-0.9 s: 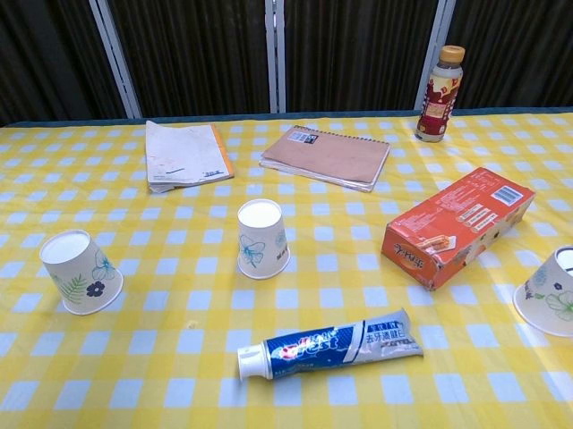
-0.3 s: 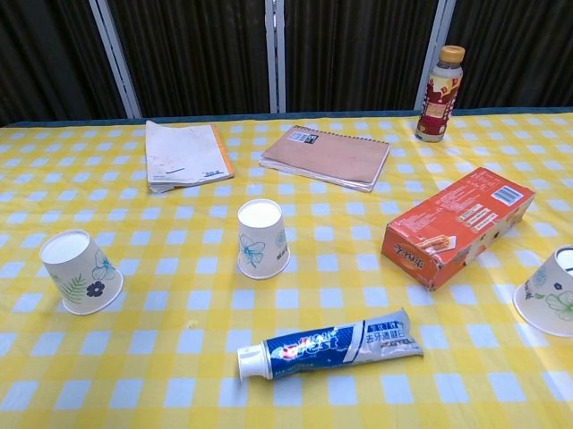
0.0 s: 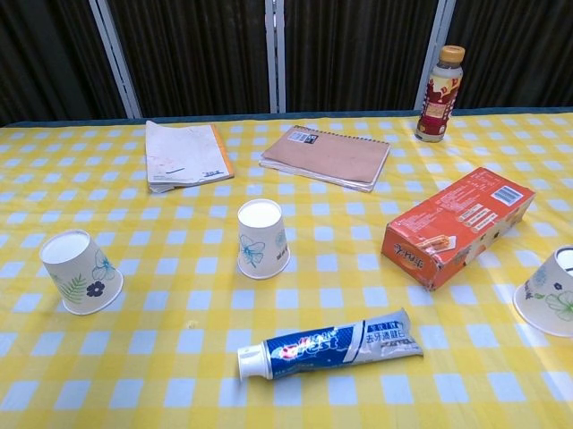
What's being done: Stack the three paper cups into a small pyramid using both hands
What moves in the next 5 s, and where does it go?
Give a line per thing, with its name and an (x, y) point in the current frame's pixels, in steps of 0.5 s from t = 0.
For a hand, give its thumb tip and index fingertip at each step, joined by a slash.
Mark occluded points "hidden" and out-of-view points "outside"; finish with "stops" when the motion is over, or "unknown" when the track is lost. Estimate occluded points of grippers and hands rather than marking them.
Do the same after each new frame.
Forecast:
paper cup with green fern print: (81, 273) (81, 273) (81, 273) (94, 250) (164, 212) (239, 229) (254, 253) (259, 251) stops
paper cup with blue flower print: (262, 239) (262, 239) (262, 239) (262, 239) (268, 240) (295, 247) (313, 254) stops
left robot hand: outside (7, 252)/(53, 190) (46, 273)/(83, 226) (71, 254)/(101, 216) (144, 214)/(168, 179) (224, 230)/(246, 195) (230, 253)/(258, 207) (193, 247)/(240, 157) outside outside outside
right robot hand: outside outside outside outside outside outside outside outside outside (571, 272)/(538, 202) (571, 287)/(546, 222)

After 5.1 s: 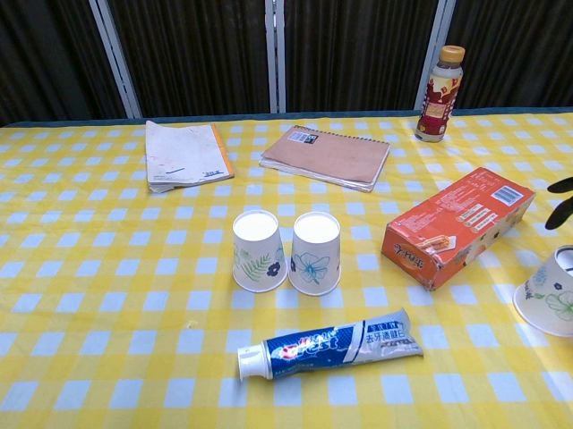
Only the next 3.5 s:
paper cup with green flower print: (555, 291) (552, 288) (511, 218) (411, 155) (306, 184) (294, 194) (294, 203) (292, 199)
right robot hand: (571, 291)/(548, 227) (571, 291)/(557, 246) (553, 219)/(517, 171) (452, 147)/(415, 98) (331, 176)/(305, 130) (310, 188)/(290, 147) (306, 198)/(287, 157) (316, 189)/(279, 111)

